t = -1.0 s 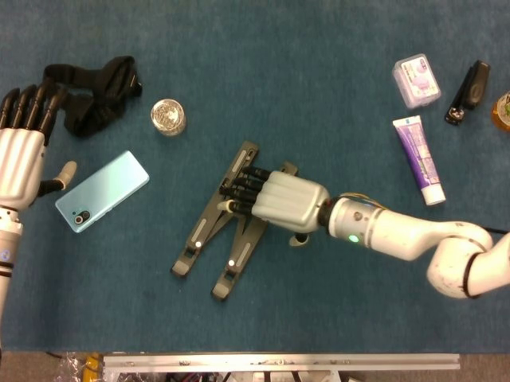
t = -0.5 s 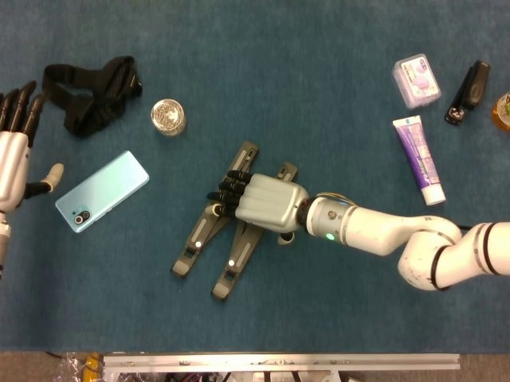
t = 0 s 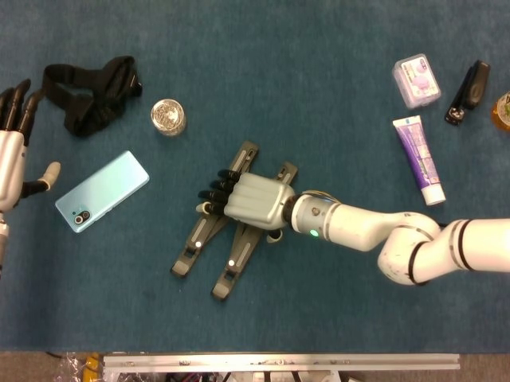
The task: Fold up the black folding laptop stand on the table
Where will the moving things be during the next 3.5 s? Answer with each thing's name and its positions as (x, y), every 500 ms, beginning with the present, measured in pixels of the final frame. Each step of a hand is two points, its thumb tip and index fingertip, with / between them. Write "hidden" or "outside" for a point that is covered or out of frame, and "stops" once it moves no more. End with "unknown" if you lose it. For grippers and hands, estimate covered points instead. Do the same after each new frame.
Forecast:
left robot hand: (56, 165)/(41, 92) (54, 165)/(40, 90) (54, 165)/(40, 90) (55, 165)/(40, 90) (56, 164)/(42, 89) (46, 162)/(30, 87) (34, 170)/(20, 96) (26, 189)/(12, 117)
right robot hand: (269, 240)/(198, 208) (264, 240)/(194, 206) (261, 241)/(192, 204) (256, 238)/(190, 201) (255, 232)/(193, 194) (286, 203)/(233, 152) (378, 182)/(348, 115) (467, 193)/(457, 119)

